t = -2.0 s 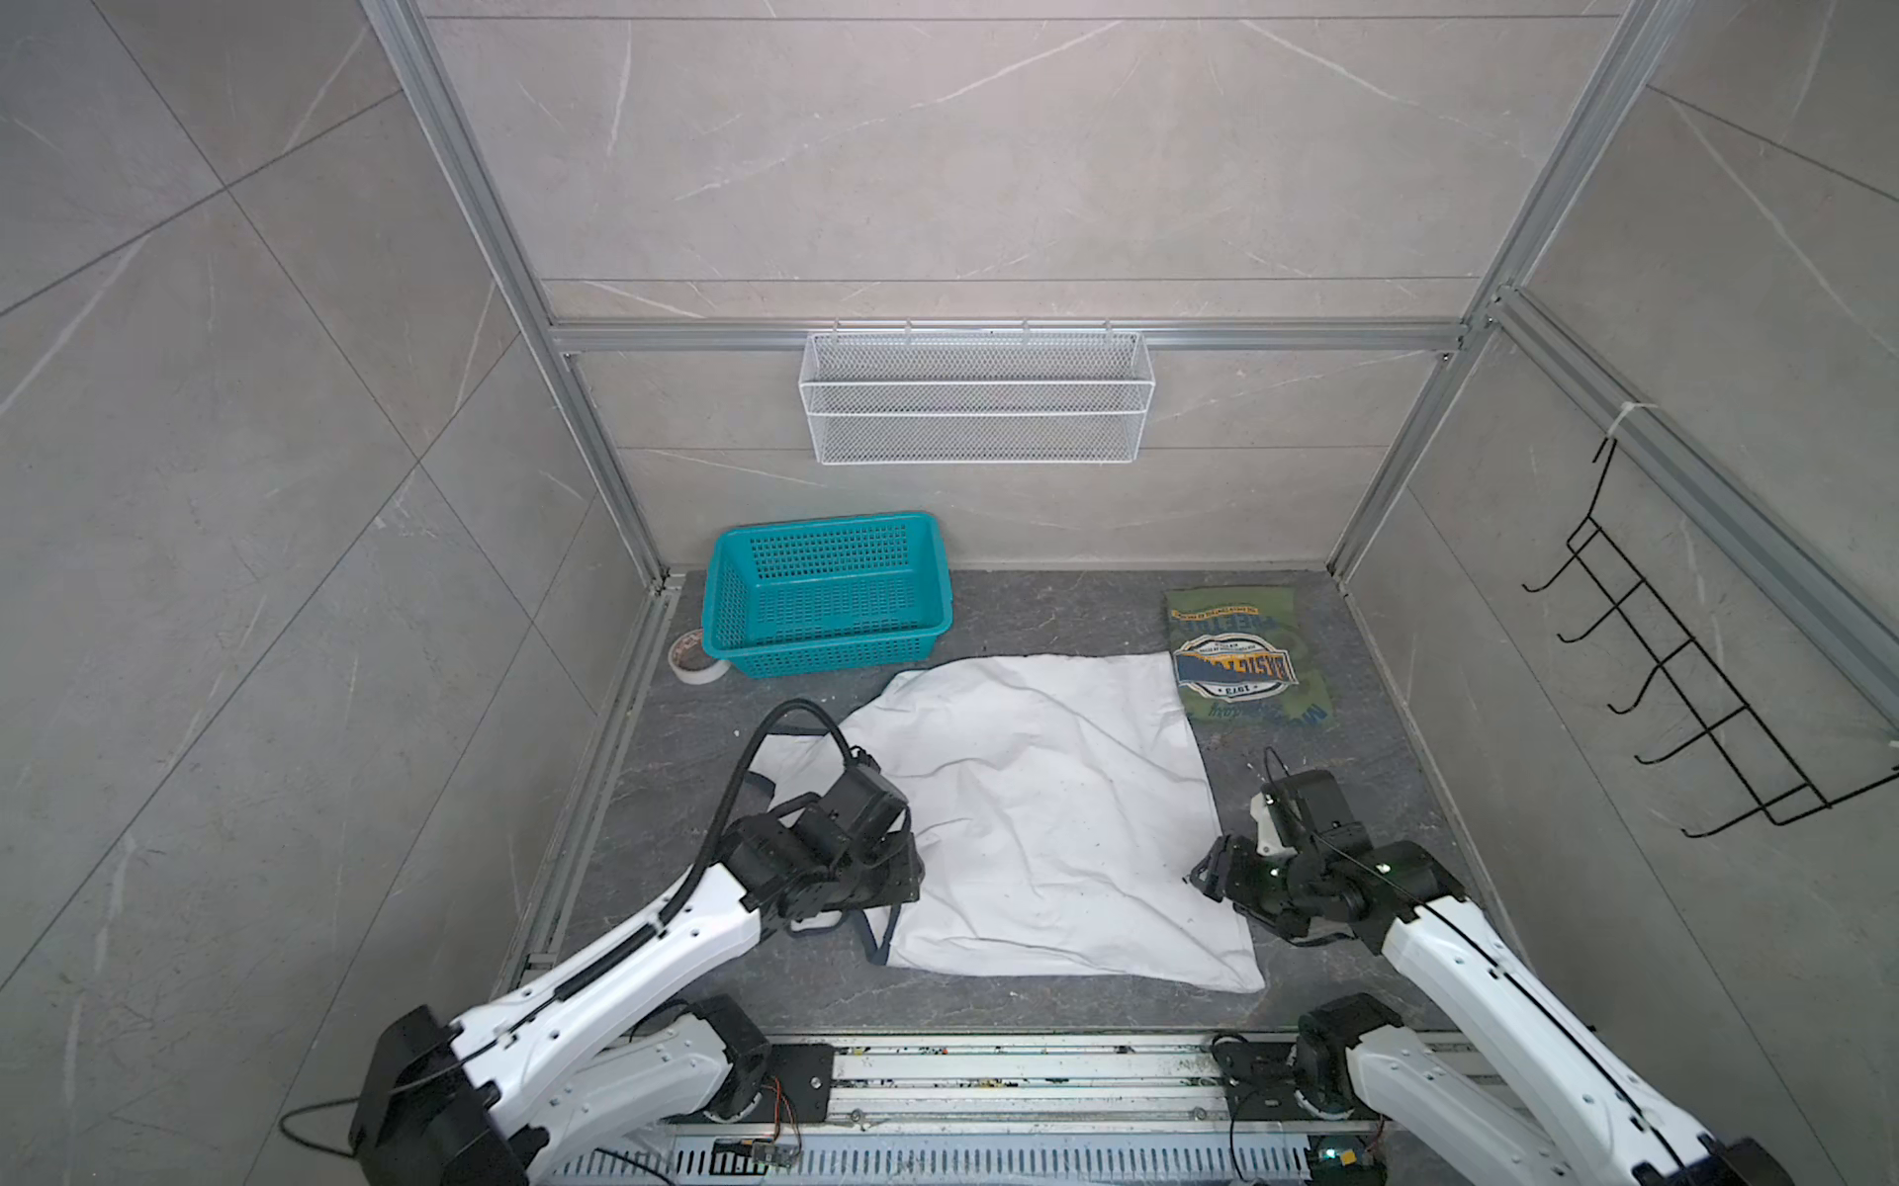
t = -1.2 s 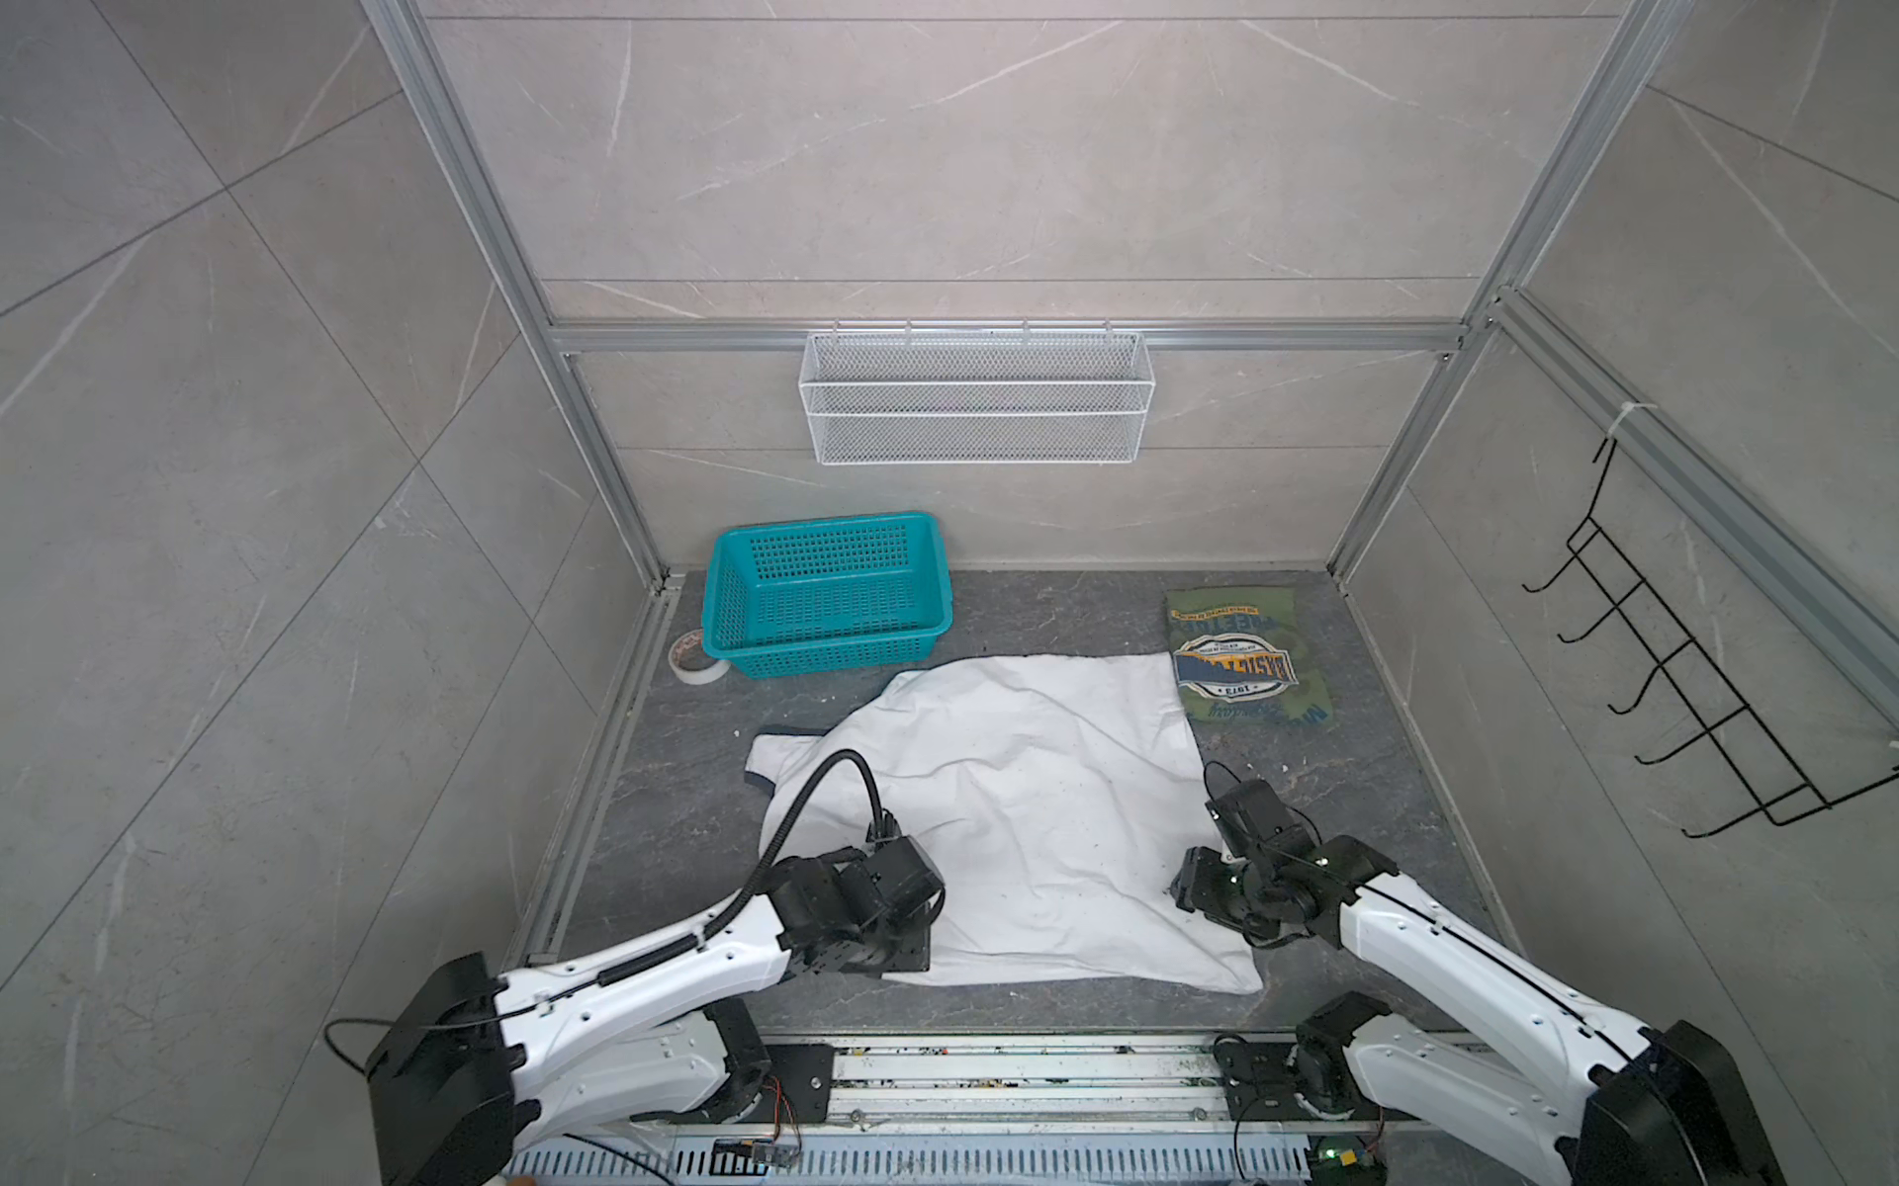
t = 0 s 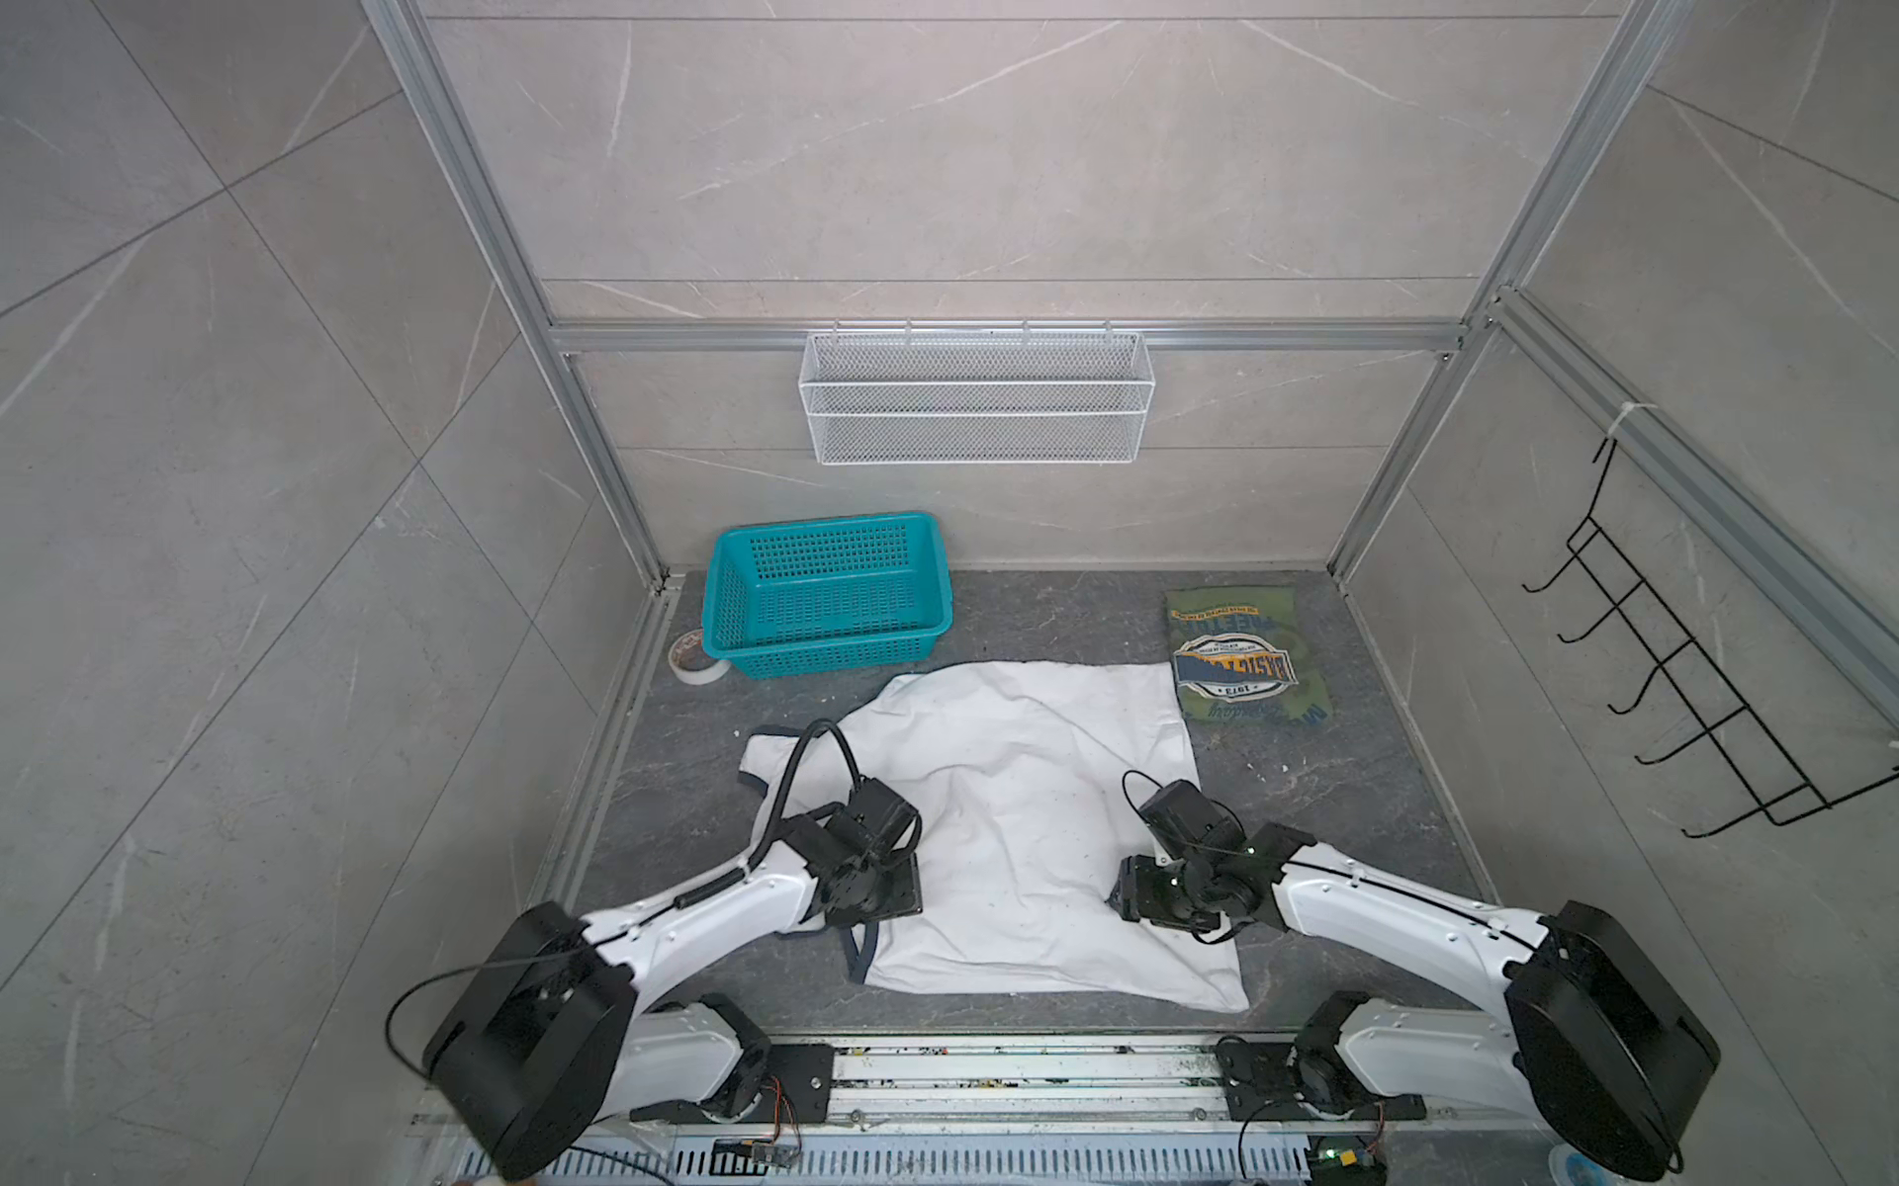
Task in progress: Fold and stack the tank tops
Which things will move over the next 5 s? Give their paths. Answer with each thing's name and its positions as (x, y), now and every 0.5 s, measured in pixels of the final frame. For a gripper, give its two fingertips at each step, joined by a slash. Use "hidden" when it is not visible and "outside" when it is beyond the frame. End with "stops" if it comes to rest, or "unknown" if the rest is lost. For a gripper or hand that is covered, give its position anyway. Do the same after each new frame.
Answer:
robot's left gripper: (880, 901)/(920, 892) (915, 772)/(954, 763) (914, 820)/(950, 814) (869, 872)/(906, 863) (855, 884)/(894, 874) (849, 892)/(888, 880) (845, 865)/(891, 850) (711, 768)/(742, 734) (731, 768)/(752, 745) (736, 742)/(736, 742) (706, 692)/(708, 690)
robot's right gripper: (1112, 901)/(1153, 909) (1127, 749)/(1169, 760) (1136, 678)/(1172, 689) (1130, 666)/(1167, 677) (1123, 662)/(1154, 672) (1142, 666)/(1149, 668) (1159, 650)/(1163, 651) stops

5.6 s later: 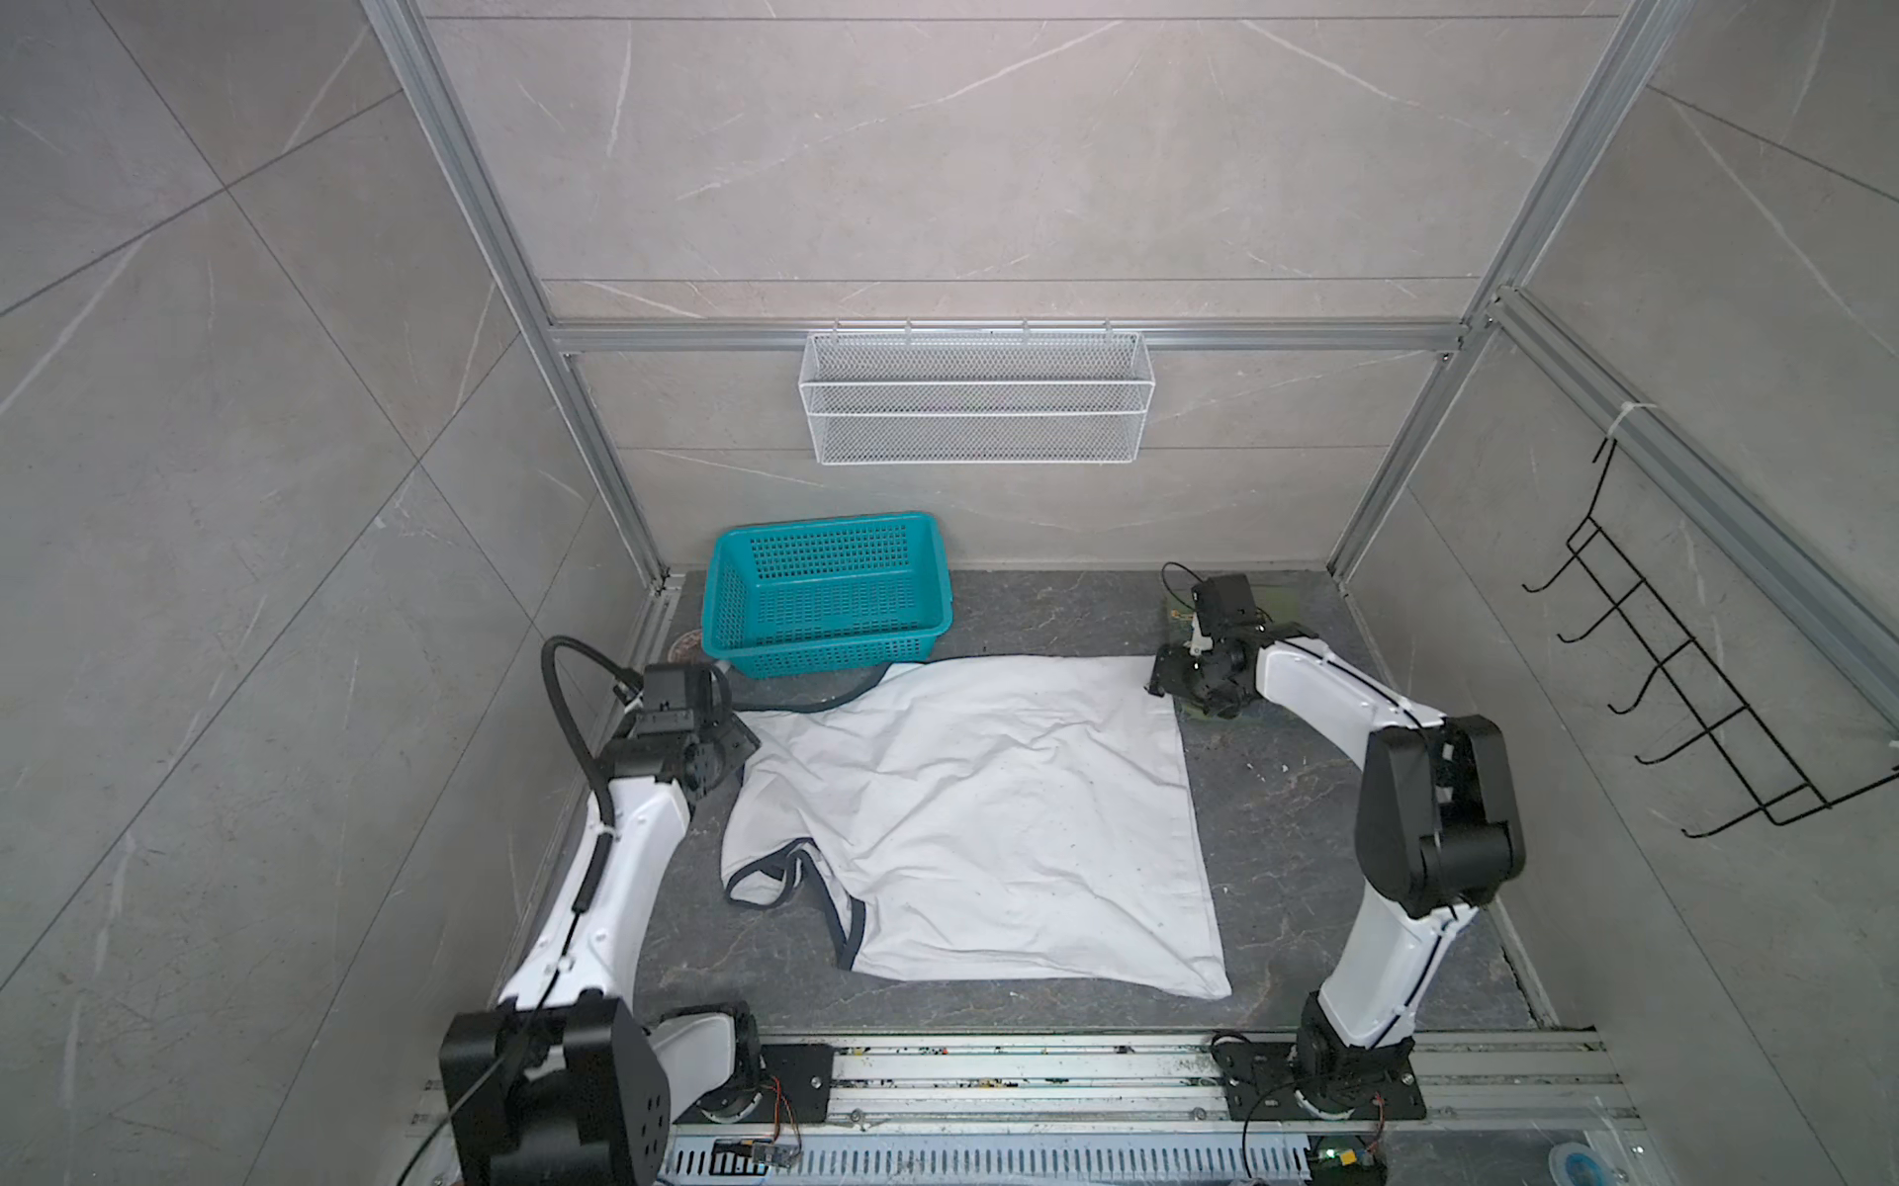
robot's left gripper: (692, 773)/(734, 734) (704, 899)/(732, 866) (724, 893)/(744, 867) (725, 866)/(727, 864) (662, 863)/(664, 860) (656, 886)/(691, 843) (737, 913)/(767, 881) (701, 916)/(720, 878) (689, 896)/(709, 854) (733, 900)/(764, 846) (707, 908)/(739, 842)
robot's right gripper: (1152, 683)/(1197, 697) (1166, 790)/(1211, 809) (1172, 823)/(1217, 841) (1178, 850)/(1219, 869) (1181, 861)/(1186, 863) (1186, 860)/(1211, 869) (1151, 907)/(1179, 914) (1144, 905)/(1171, 915) (1148, 889)/(1173, 900) stops

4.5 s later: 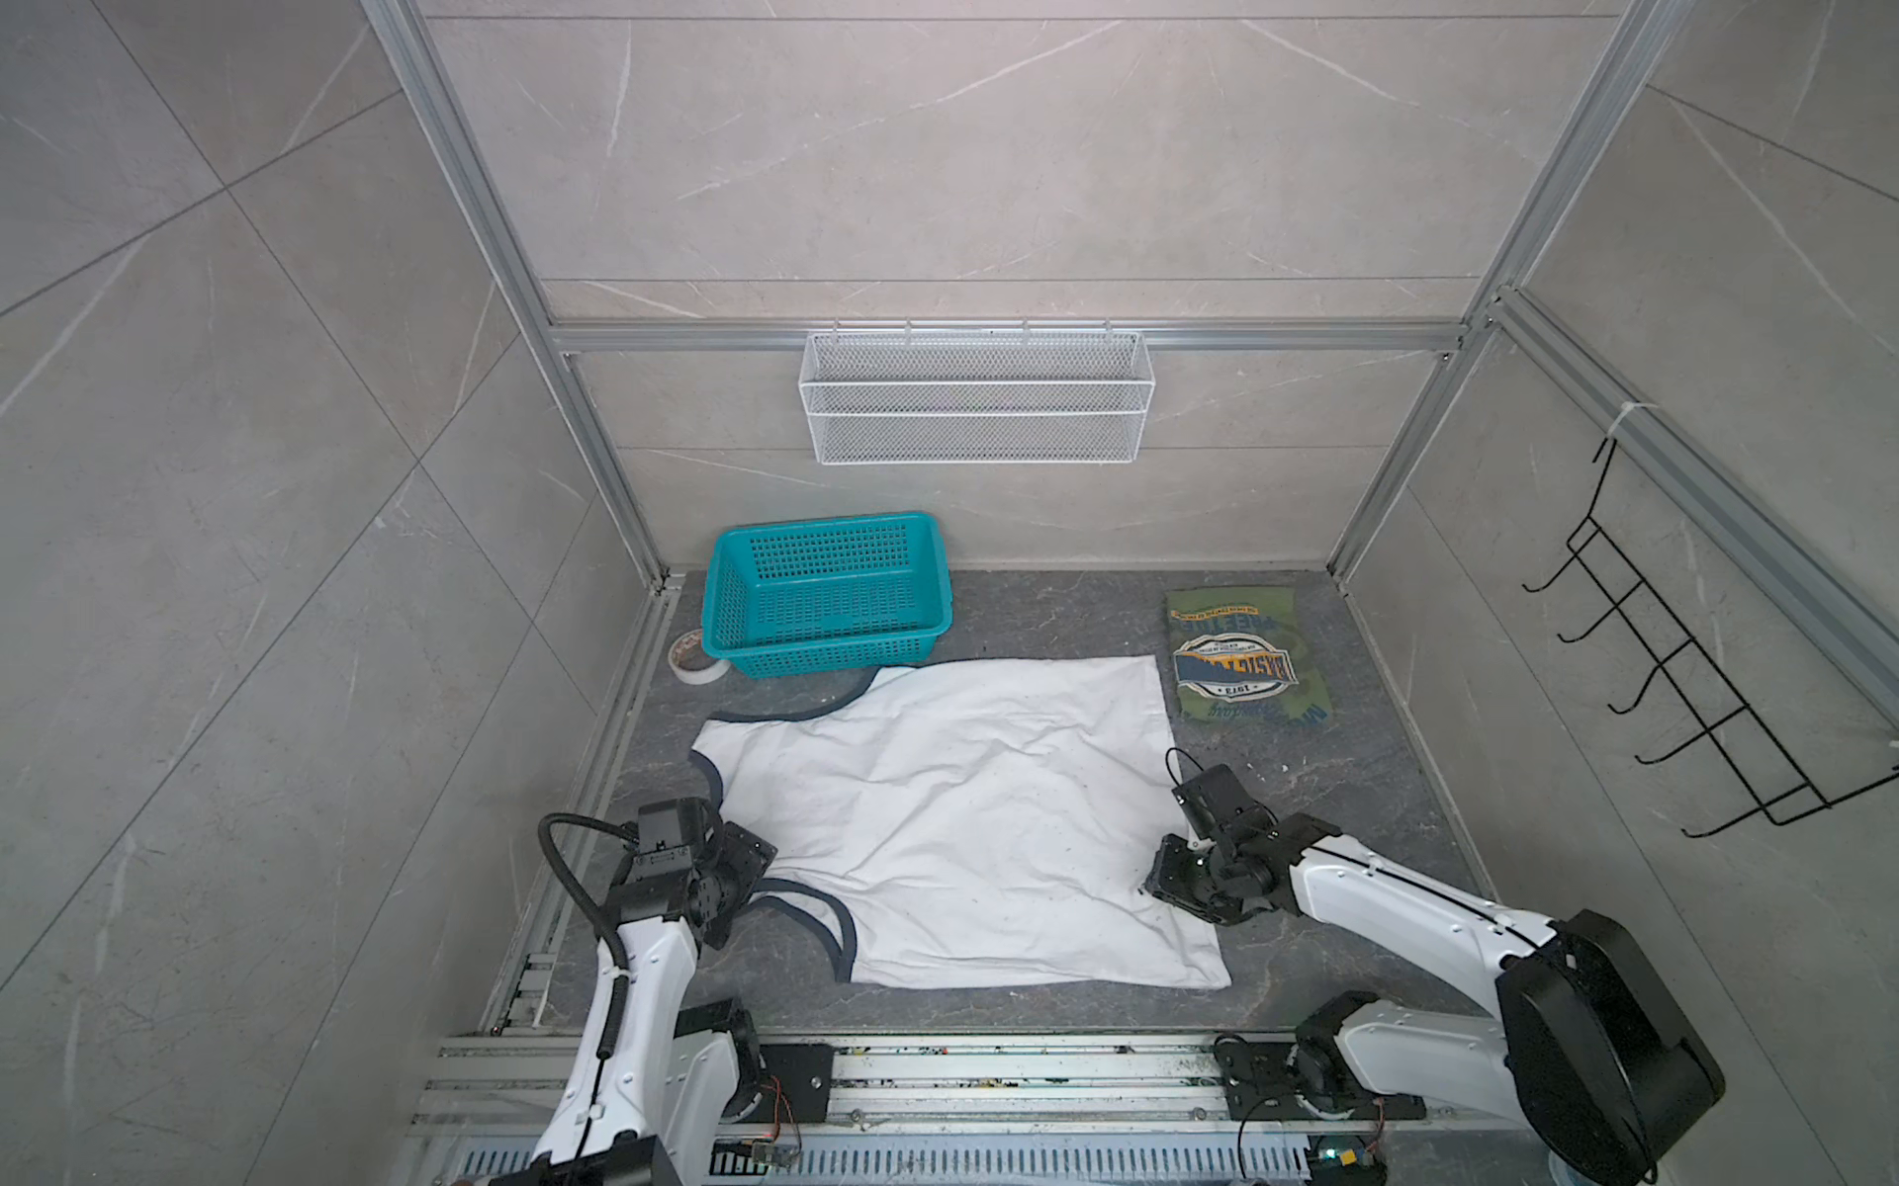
white tank top with dark trim: (967, 824) (960, 824) (954, 824) (949, 824) (949, 824) (949, 832) (949, 856) stops
robot's left gripper: (733, 900)/(764, 846) (707, 908)/(739, 842) (660, 908)/(682, 837) (639, 913)/(664, 836) (815, 804)/(865, 762) (892, 856)/(950, 830) (901, 905)/(965, 882) (836, 757)/(883, 728) (845, 713)/(872, 696) (840, 697)/(864, 684) (846, 698)/(862, 689)
robot's right gripper: (1147, 885)/(1172, 896) (1151, 877)/(1175, 889) (1152, 876)/(1175, 888) (1165, 847)/(1196, 859) (1092, 836)/(1123, 841) (1107, 861)/(1137, 869) (1152, 895)/(1181, 908) (1153, 775)/(1182, 786) (1125, 746)/(1149, 756) stops

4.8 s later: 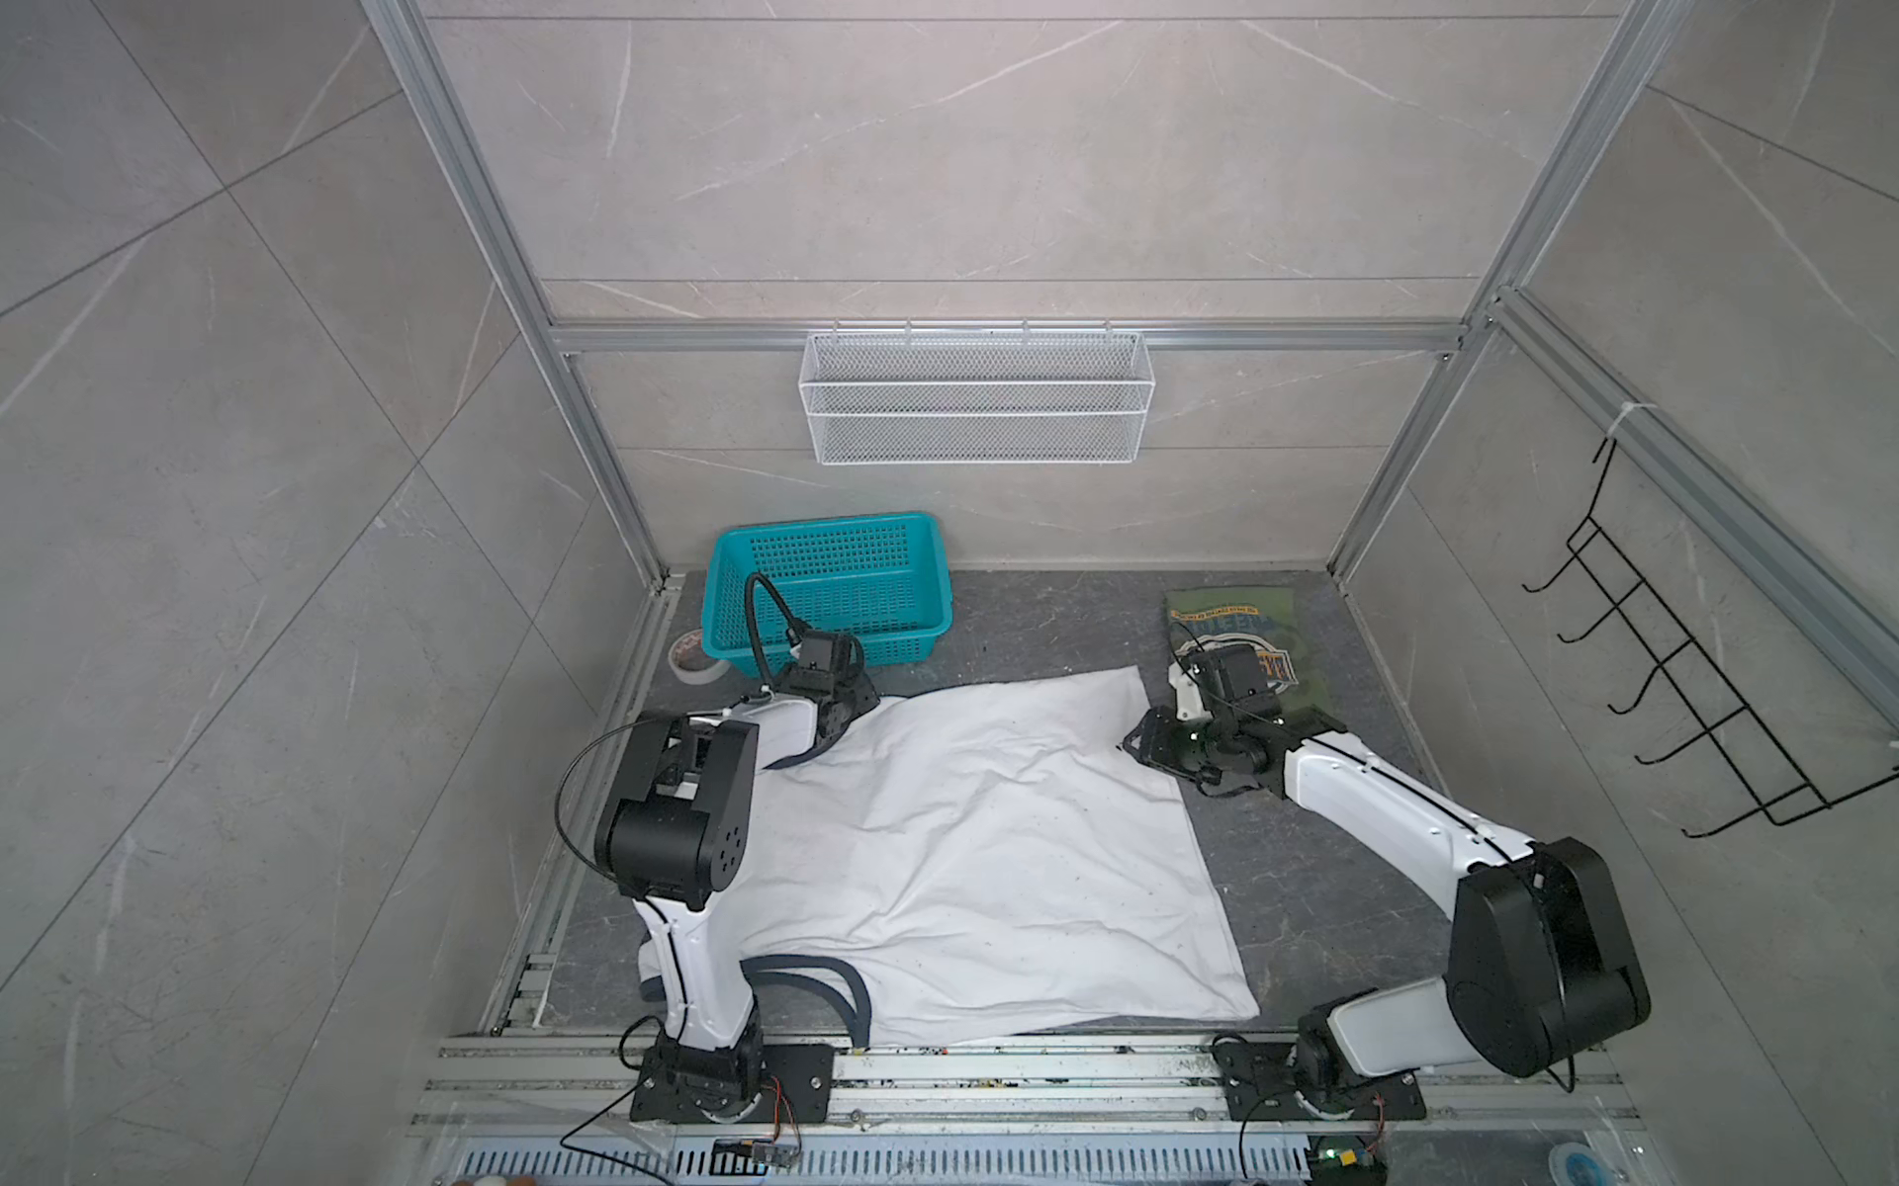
robot's left gripper: (844, 698)/(863, 687) (848, 696)/(860, 689) (853, 693)/(856, 691) (853, 691)/(853, 691) (846, 694)/(865, 685) (847, 702)/(872, 692) (860, 696)/(860, 696) (853, 704)/(854, 704) (858, 741)/(862, 739) (861, 736)/(874, 729) (866, 721)/(868, 721)
robot's right gripper: (1124, 743)/(1148, 753) (1127, 741)/(1151, 750) (1134, 727)/(1158, 737) (1136, 697)/(1160, 708) (1119, 680)/(1143, 690) (1134, 692)/(1158, 702) (1143, 687)/(1168, 698) (1143, 686)/(1168, 697) (1144, 686)/(1168, 697) (1146, 690)/(1171, 700) (1129, 678)/(1153, 688)

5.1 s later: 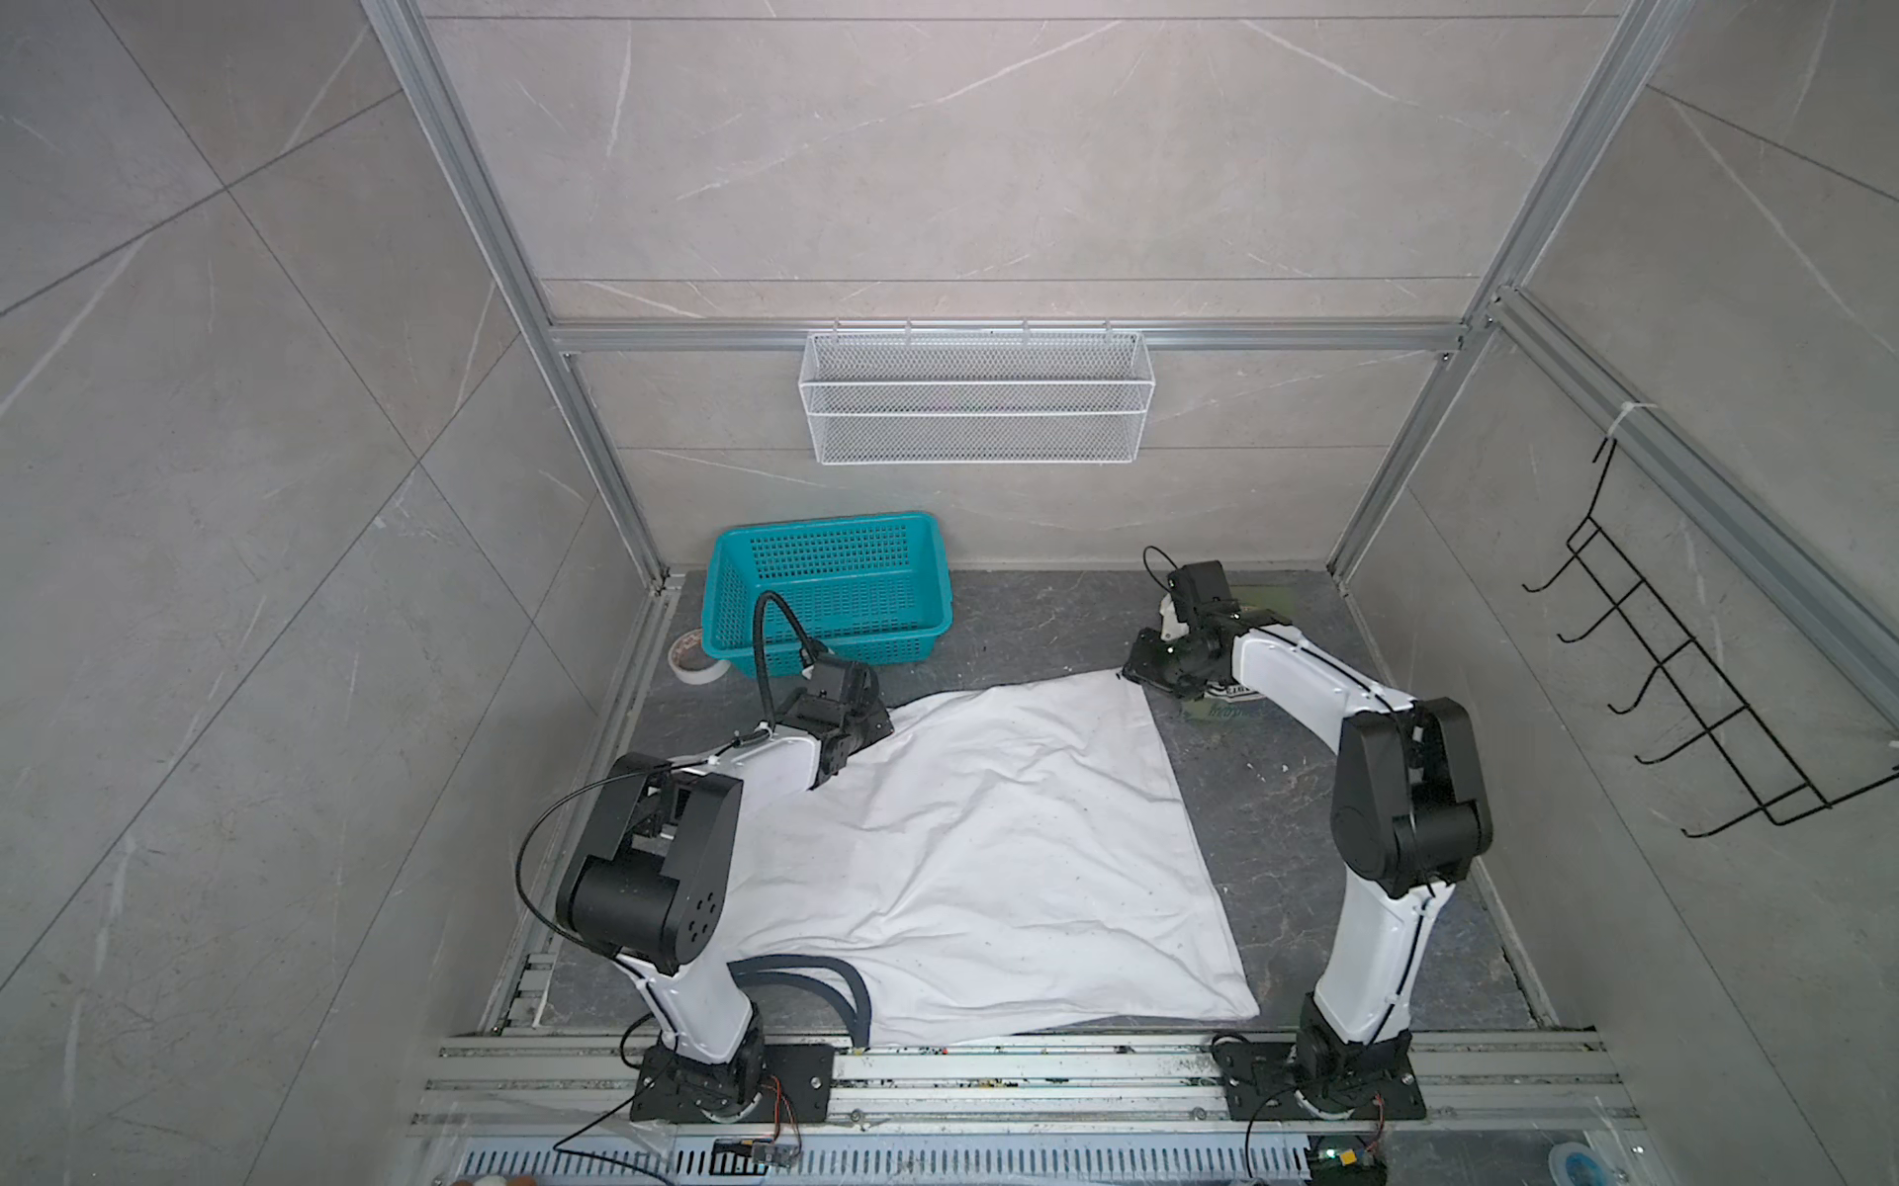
robot's left gripper: (867, 717)/(869, 716) (870, 689)/(872, 688) (872, 672)/(874, 672) (867, 669)/(868, 668) (862, 698)/(863, 697) (872, 807)/(873, 807) (865, 804)/(866, 803) (866, 798)/(868, 797) (856, 784)/(858, 783) (848, 839)/(862, 832) (849, 769)/(883, 757)
robot's right gripper: (1124, 671)/(1148, 680) (1120, 667)/(1142, 676) (1139, 675)/(1144, 677) (1160, 673)/(1166, 675) (1169, 716)/(1178, 719) (1180, 801)/(1190, 806) (1158, 737)/(1180, 749) (1164, 756)/(1166, 757) (1197, 758)/(1198, 759) (1193, 813)/(1210, 823) (1174, 759)/(1206, 774)

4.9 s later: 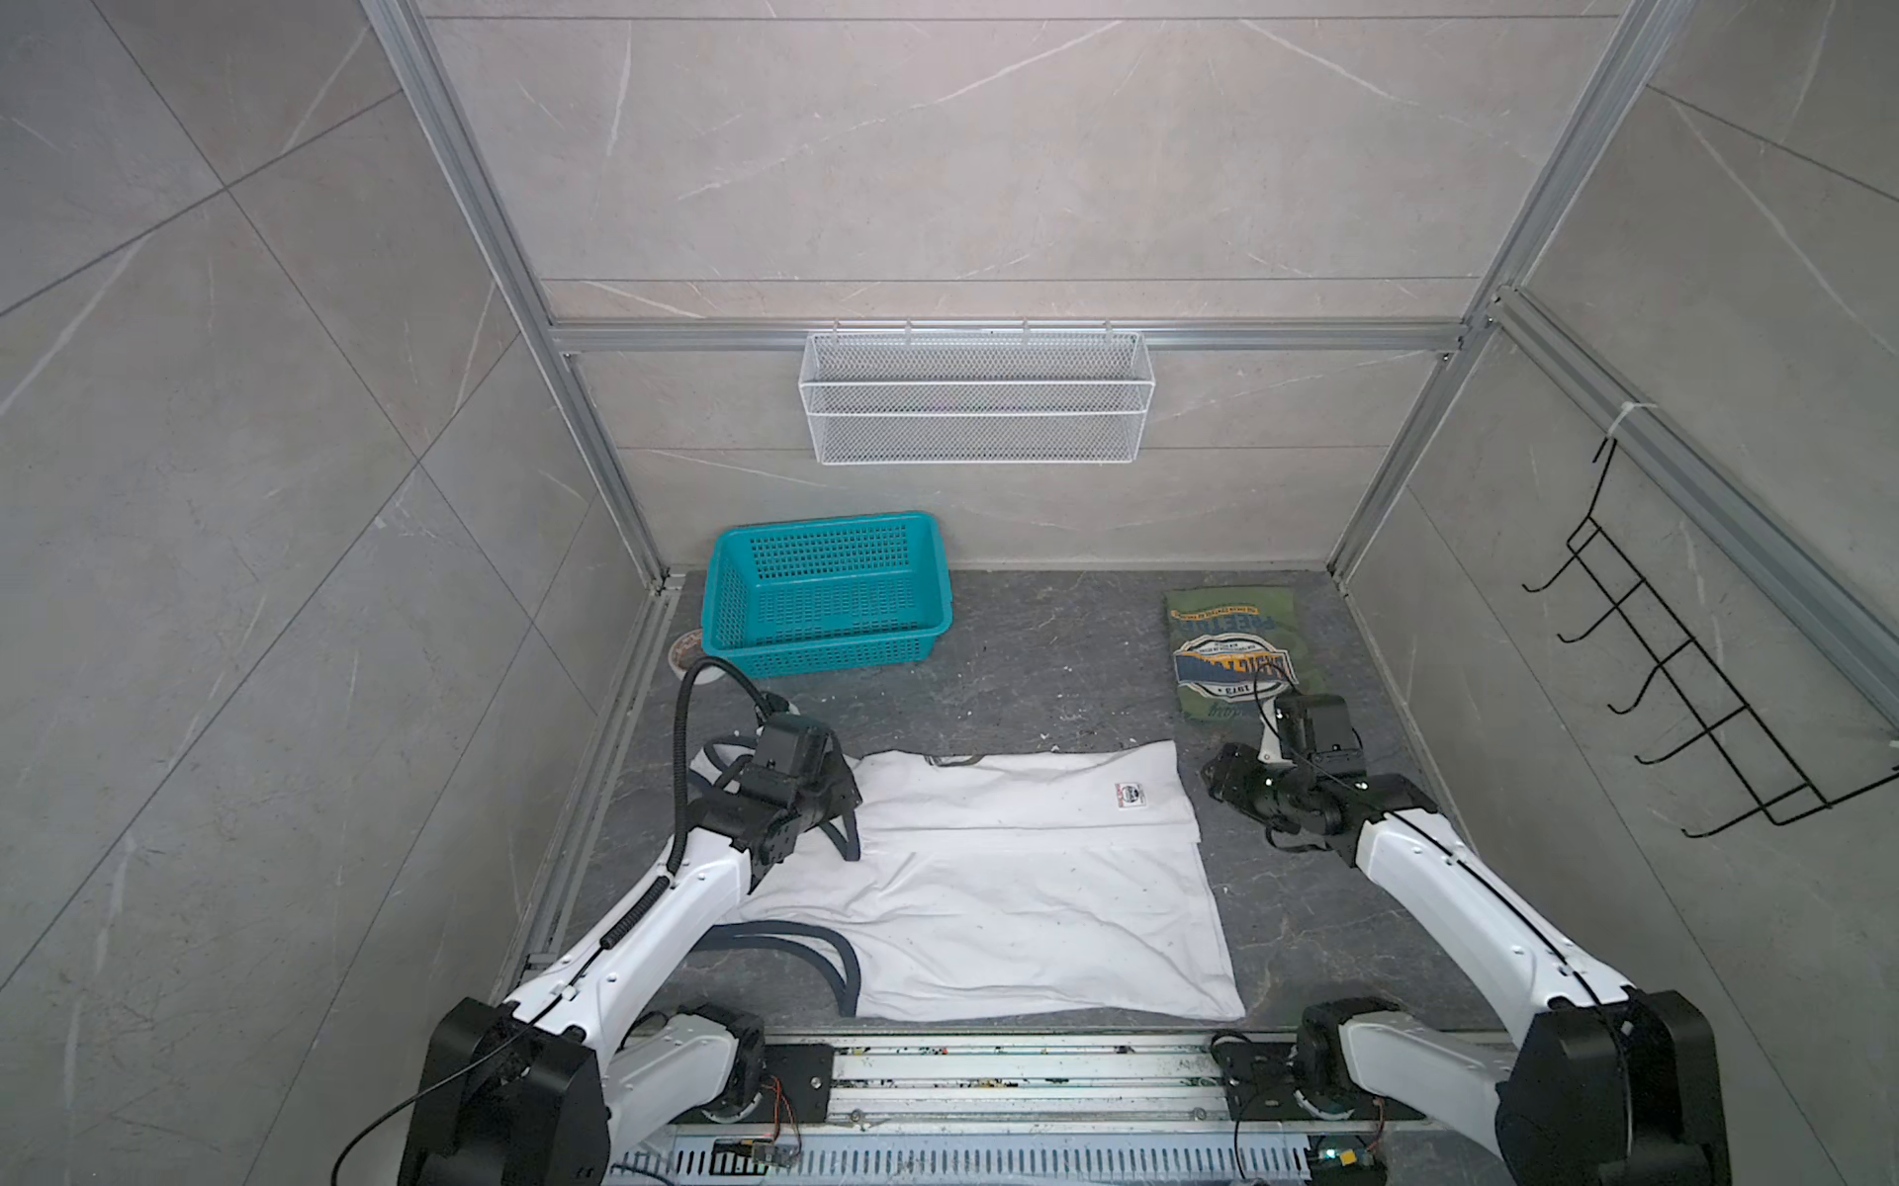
robot's left gripper: (822, 788)/(854, 773) (903, 794)/(935, 785) (930, 819)/(964, 809) (737, 757)/(768, 732) (732, 758)/(750, 746) (735, 769)/(749, 761) (740, 769)/(740, 769) (720, 795)/(720, 794) (704, 838)/(704, 838) (711, 806)/(712, 804) (717, 798)/(717, 798)
robot's right gripper: (1202, 773)/(1235, 790) (1102, 786)/(1134, 799) (1163, 774)/(1191, 796) (1164, 774)/(1193, 795) (1164, 774)/(1193, 795) (1164, 774)/(1193, 795) (1164, 774)/(1193, 795) (1164, 774)/(1193, 795) (1165, 774)/(1194, 796) (1107, 773)/(1144, 779) (911, 847)/(947, 829)

